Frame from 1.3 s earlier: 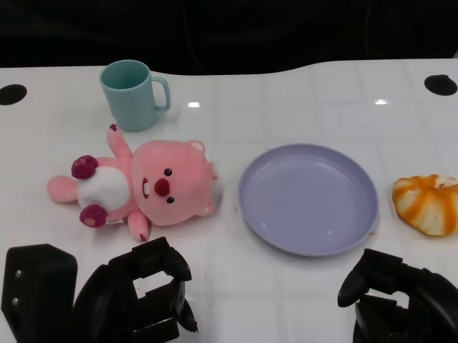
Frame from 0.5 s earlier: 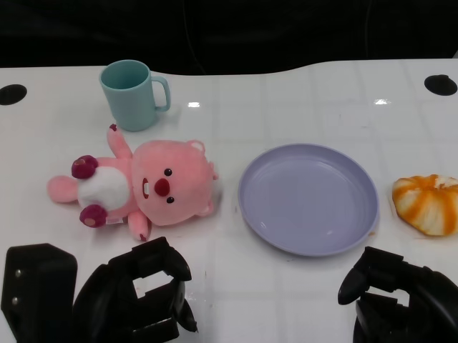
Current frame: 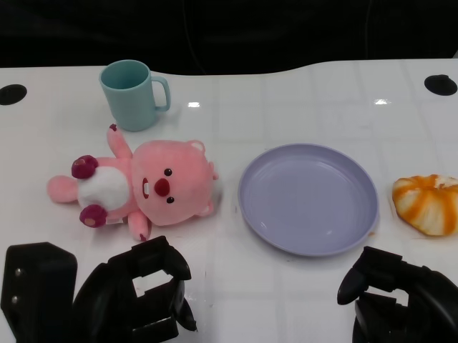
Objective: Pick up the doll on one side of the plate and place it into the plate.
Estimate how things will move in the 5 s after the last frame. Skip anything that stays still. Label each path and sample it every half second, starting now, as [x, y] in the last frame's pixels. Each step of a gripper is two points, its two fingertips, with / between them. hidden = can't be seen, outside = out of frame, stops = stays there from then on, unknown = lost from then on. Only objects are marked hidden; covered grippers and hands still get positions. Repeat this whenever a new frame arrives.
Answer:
pink plush doll: [141, 184] [141, 184] [141, 184] [141, 184] [141, 184] [141, 184] [141, 184] [141, 184] [141, 180] [141, 176] [141, 173]
left gripper: [195, 329]/[188, 278] [196, 305]/[193, 254] [198, 281]/[198, 230] [195, 259]/[197, 206] [172, 246]/[175, 181] [149, 232]/[152, 156] [128, 220]/[133, 137] [117, 215]/[124, 142] [113, 211]/[123, 147] [112, 207]/[125, 152] [110, 204]/[126, 157]

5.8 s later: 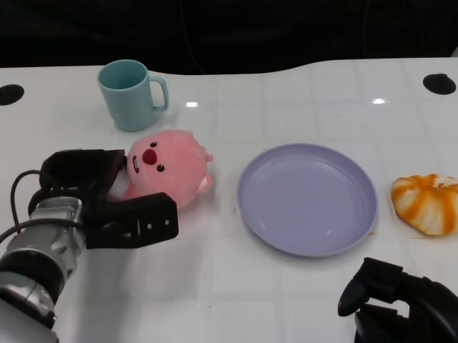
pink plush doll: [137, 177] [138, 184] [140, 187] [138, 175] [151, 158] [196, 148] [252, 149] [303, 158] [315, 171] [317, 177] [318, 179]
left gripper: [106, 209]/[124, 163] [109, 212]/[126, 166] [111, 212]/[129, 165] [108, 200]/[129, 150] [118, 184]/[141, 130] [158, 171]/[185, 119] [213, 171]/[240, 120] [265, 179]/[288, 129] [276, 189]/[298, 142] [280, 188]/[304, 108] [271, 187]/[296, 95]

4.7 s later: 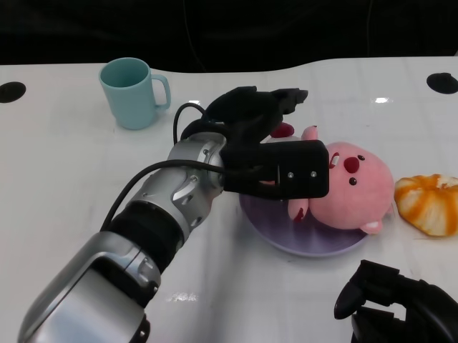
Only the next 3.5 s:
left gripper: [281, 187]/[306, 94] [265, 187]/[289, 95] [256, 196]/[269, 112] [243, 206]/[252, 144] [223, 246]/[235, 206] [208, 312]/[209, 261] [201, 338]/[196, 281] [203, 338]/[193, 282]
right gripper: [354, 342]/[337, 318] [354, 342]/[339, 316] [355, 342]/[339, 316] [356, 342]/[340, 316] [356, 342]/[341, 315] [357, 342]/[342, 313] [359, 342]/[344, 309] [360, 342]/[345, 307]

